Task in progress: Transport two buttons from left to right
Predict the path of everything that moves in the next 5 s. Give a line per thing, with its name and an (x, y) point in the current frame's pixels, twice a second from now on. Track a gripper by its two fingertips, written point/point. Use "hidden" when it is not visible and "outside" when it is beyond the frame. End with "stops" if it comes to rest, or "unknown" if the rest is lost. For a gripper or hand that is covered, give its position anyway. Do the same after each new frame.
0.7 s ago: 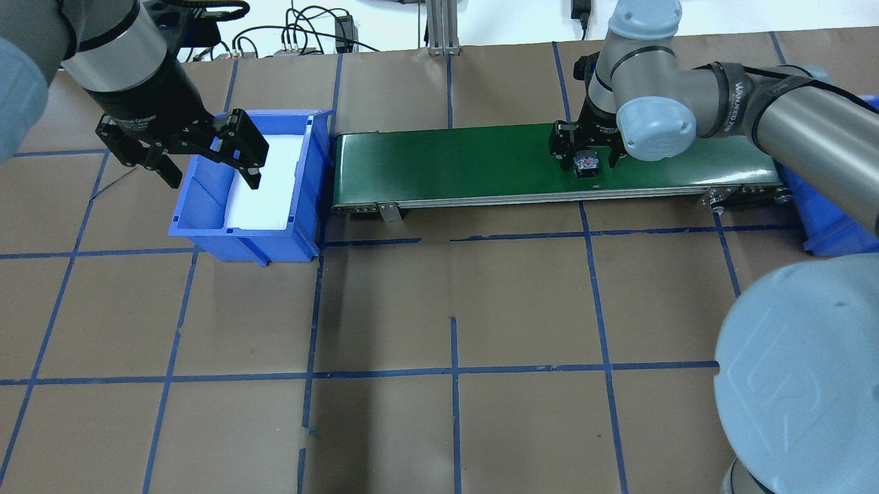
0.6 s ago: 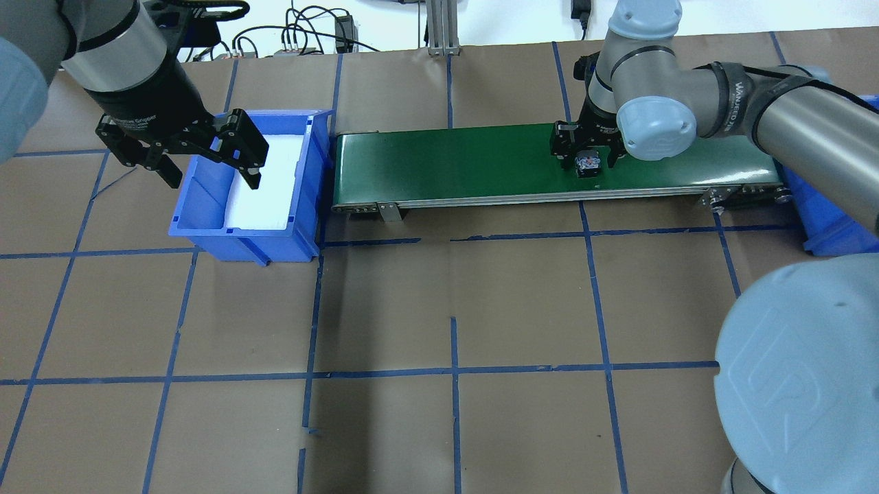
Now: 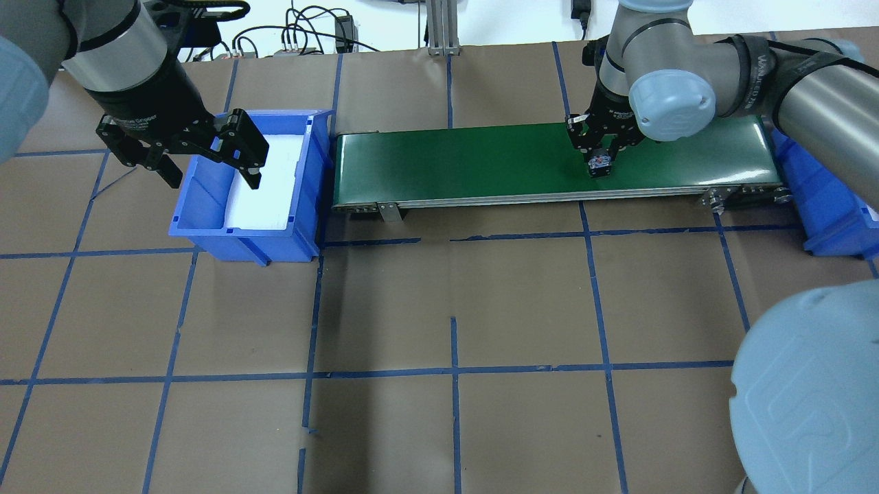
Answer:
black push button with yellow cap: (600, 158) (664, 144) (779, 127) (873, 116) (874, 119) (868, 123) (856, 127) (850, 133) (847, 140) stops
robot's right gripper: (588, 157)/(609, 157) (624, 145)/(647, 143) (783, 130)/(808, 125) outside outside (878, 130)/outside (860, 132)/outside (851, 136)/(870, 131) (849, 137)/(867, 132) (848, 133)/outside outside

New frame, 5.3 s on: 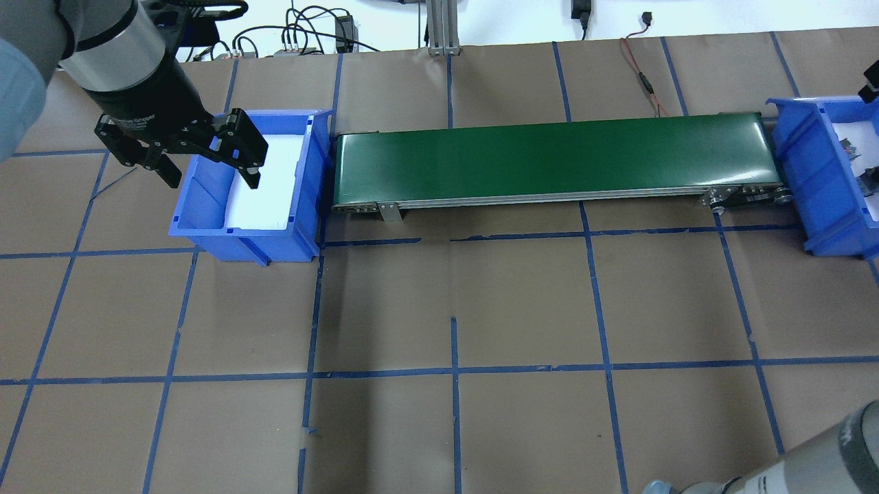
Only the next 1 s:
robot's right gripper: (865, 94)/outside (762, 86)/(830, 66) (682, 96)/(751, 72)

